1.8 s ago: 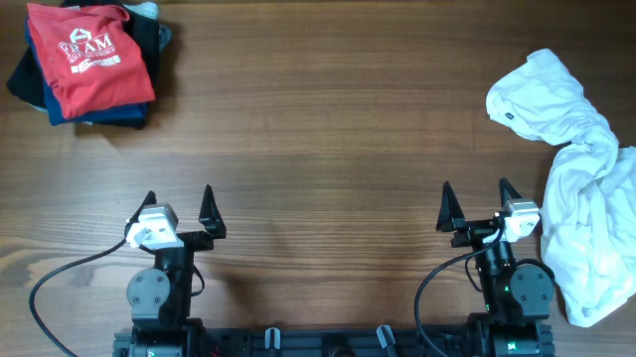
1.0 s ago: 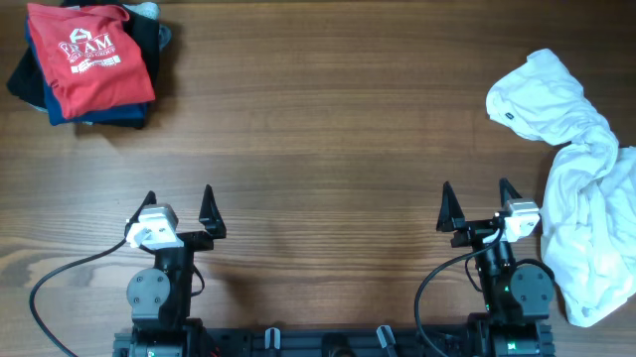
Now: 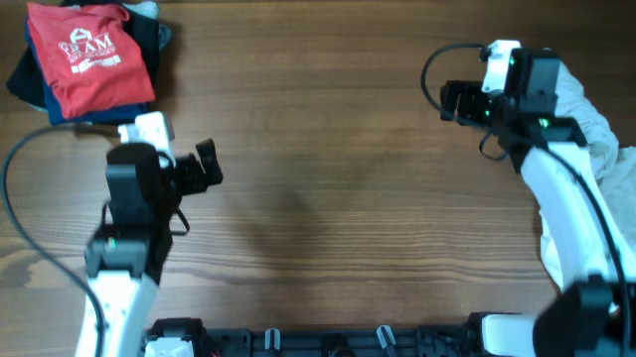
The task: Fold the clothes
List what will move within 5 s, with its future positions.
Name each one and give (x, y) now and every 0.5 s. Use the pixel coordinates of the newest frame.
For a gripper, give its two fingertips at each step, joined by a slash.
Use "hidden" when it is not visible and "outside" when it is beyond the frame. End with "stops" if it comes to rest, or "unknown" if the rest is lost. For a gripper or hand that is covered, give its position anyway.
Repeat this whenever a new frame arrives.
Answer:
white Puma T-shirt: (582, 182) (582, 182) (566, 142) (555, 154) (549, 161) (549, 161) (467, 126) (413, 143) (404, 150) (310, 108) (286, 97)
robot's left gripper: (158, 153)/(210, 143) (166, 134)/(217, 126) (165, 126)/(216, 118) (171, 126)/(221, 119) (173, 127)/(223, 120) (174, 127)/(224, 120) (173, 127)/(223, 120) (184, 122)/(232, 117) (288, 163)/(321, 145) (190, 55)/(203, 42) (289, 166)/(330, 153)
robot's right gripper: (444, 90)/(494, 90) (507, 116)/(549, 119) outside (626, 145)/outside (604, 168)/outside (611, 181)/(611, 181) (445, 95)/(445, 95) (385, 99)/(421, 94) (476, 114)/(516, 123) (476, 116)/(516, 124) (474, 120)/(516, 129)

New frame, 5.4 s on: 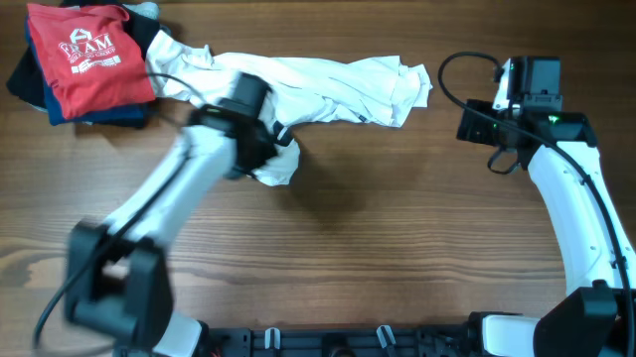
white Puma T-shirt: (286, 97) (297, 98) (307, 99) (318, 105) (331, 121) (343, 136) (346, 139) (336, 129) (332, 125) (333, 126) (343, 131)
robot's left gripper: (266, 166)/(266, 166) (143, 138)/(143, 138) (142, 138)/(142, 138) (142, 137)/(142, 137) (138, 132)/(138, 132) (136, 123)/(137, 122) stops
robot's right gripper: (466, 120)/(507, 127) (378, 113)/(407, 103) (384, 125)/(385, 125) (450, 2)/(450, 2) (543, 7)/(543, 7) outside (430, 155)/(476, 162) (432, 173)/(433, 173) (430, 136)/(468, 143) (434, 143)/(461, 153) (472, 172)/(473, 172)

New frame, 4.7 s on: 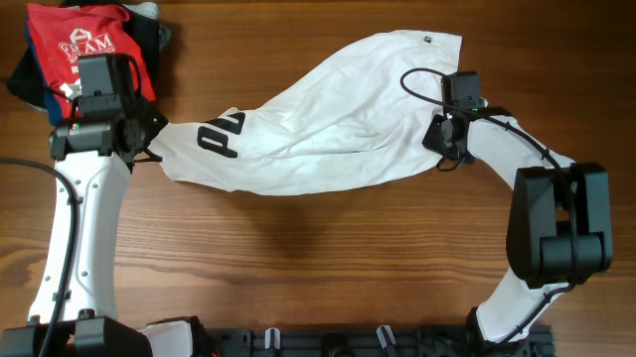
white Puma T-shirt: (333, 126) (350, 134) (348, 133) (348, 133) (353, 131) (362, 132) (369, 133) (369, 133) (331, 99) (348, 74) (350, 55)
robot's left gripper: (136, 127)/(138, 125) (148, 132)/(148, 132) (167, 112)/(187, 93) (191, 179)/(209, 164) (196, 164)/(196, 164) (161, 116)/(162, 115) (231, 200)/(255, 184) (242, 189)/(242, 189) (110, 55)/(110, 55) (181, 27)/(181, 27) outside
robot's right gripper: (446, 146)/(446, 146) (496, 180)/(496, 180) (496, 177)/(497, 178) (496, 176)/(497, 176) (496, 175)/(496, 175) (537, 118)/(537, 118) (527, 125)/(527, 126) (527, 126)/(527, 126) (603, 82)/(603, 83) (560, 39)/(560, 39) outside

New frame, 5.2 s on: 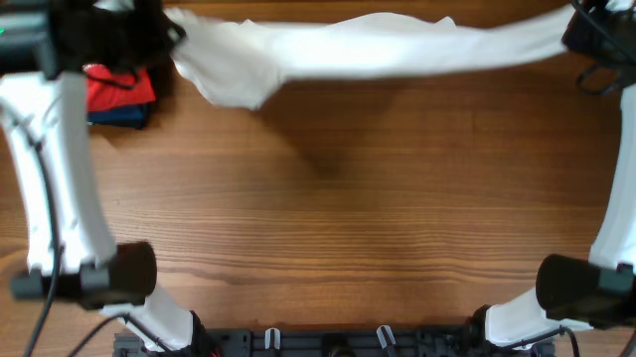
white Puma T-shirt: (343, 52) (345, 111) (342, 123) (337, 118) (336, 117) stops
robot's left gripper: (188, 38)/(188, 38) (217, 214)/(217, 214) (188, 221)/(188, 221) (197, 166)/(197, 166) (206, 147)/(207, 147) (201, 145)/(215, 133) (259, 167)/(279, 162) (269, 165)/(269, 165) (255, 159)/(255, 159) (254, 136)/(254, 136) (229, 149)/(240, 148)
robot's right gripper: (587, 30)/(587, 30) (522, 198)/(523, 198) (528, 208)/(528, 208) (524, 152)/(526, 153) (507, 134)/(508, 134) (488, 122)/(503, 127) (477, 158)/(490, 163) stops

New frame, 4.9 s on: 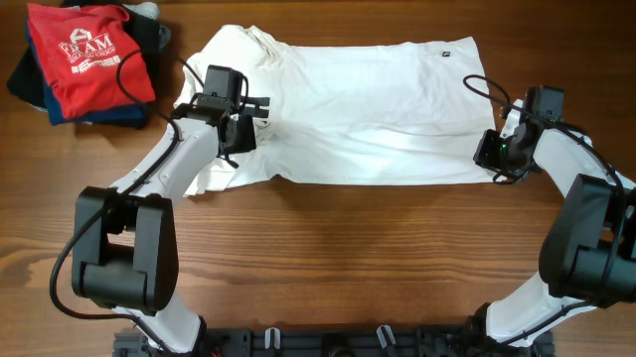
white Puma T-shirt: (334, 113) (334, 113) (334, 113) (332, 114) (329, 118) (332, 125) (332, 125) (332, 124) (332, 124) (332, 124) (341, 142)
robot's left gripper: (229, 139)/(242, 138) (201, 200)/(204, 199) (174, 192)/(191, 183) (173, 178)/(173, 178) (141, 196)/(141, 196) (150, 169)/(163, 160) (195, 169)/(208, 162) (196, 170)/(209, 163) (196, 171)/(209, 164) (199, 178)/(212, 171) (200, 198)/(213, 191)
robot's right gripper: (477, 158)/(490, 163) (477, 159)/(490, 164) (477, 159)/(490, 164) (477, 159)/(490, 164) (477, 162)/(490, 167) (494, 137)/(516, 147) (481, 136)/(499, 145) (473, 107)/(488, 116) (458, 131)/(476, 142) (462, 146)/(483, 153) (475, 178)/(500, 190)

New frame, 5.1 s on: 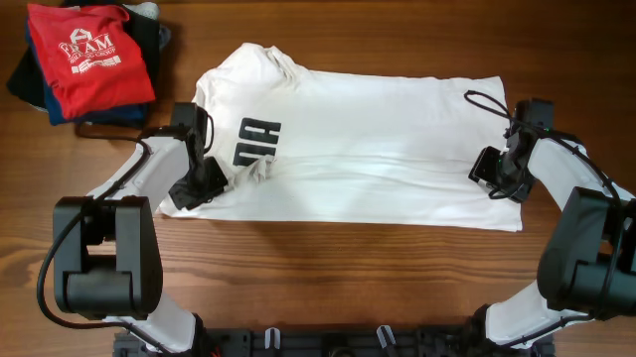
white Puma T-shirt: (344, 147) (343, 156) (343, 156) (343, 156) (343, 156) (343, 156) (343, 156) (343, 156) (343, 167) (343, 185) (343, 187)
robot's left gripper: (201, 204)/(213, 198) (181, 186)/(216, 168) (198, 54)/(231, 45) (225, 72)/(249, 66) (242, 81)/(242, 81) (239, 82)/(239, 82) (239, 83)/(239, 83) (239, 86)/(239, 86) (220, 74)/(220, 74) (206, 153)/(206, 153) (215, 146)/(215, 146)
robot's right gripper: (477, 182)/(502, 195) (482, 176)/(510, 192) (484, 139)/(516, 153) (484, 140)/(515, 154) (486, 134)/(519, 148) (494, 75)/(526, 85) (477, 77)/(506, 86) (488, 86)/(488, 86) (512, 90)/(512, 90) (523, 143)/(525, 144) (490, 137)/(509, 143)

